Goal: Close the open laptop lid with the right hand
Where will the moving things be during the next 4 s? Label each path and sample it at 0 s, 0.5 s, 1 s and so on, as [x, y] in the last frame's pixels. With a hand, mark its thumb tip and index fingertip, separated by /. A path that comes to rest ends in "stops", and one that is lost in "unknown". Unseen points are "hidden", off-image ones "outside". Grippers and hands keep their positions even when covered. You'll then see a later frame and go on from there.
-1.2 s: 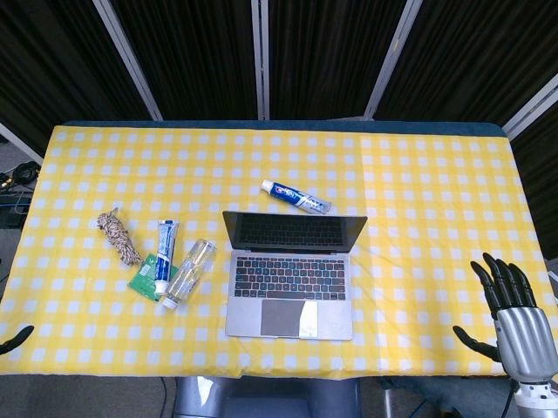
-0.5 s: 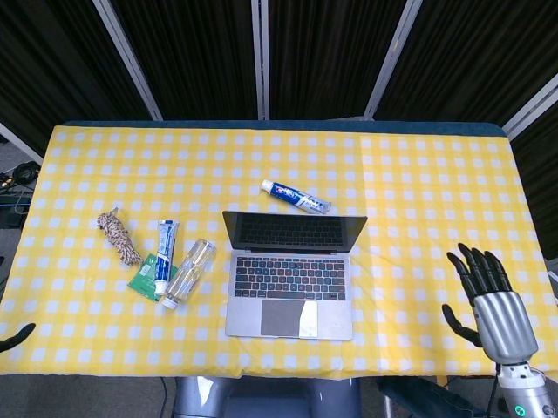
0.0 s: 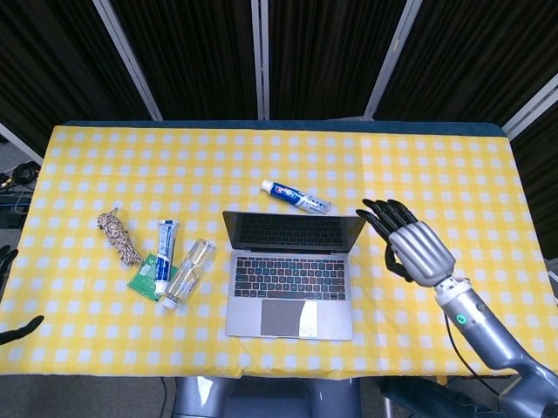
silver laptop: [291, 274] [291, 274] [291, 276] [289, 287] [289, 294] stops
right robot hand: [389, 246]/[357, 212] [350, 230]/[319, 200] [333, 234]/[304, 208] [327, 256]/[297, 237] [320, 299]/[293, 284] [316, 325]/[286, 316] [324, 336]/[297, 329] [326, 333]/[299, 324] [377, 297]/[350, 259]

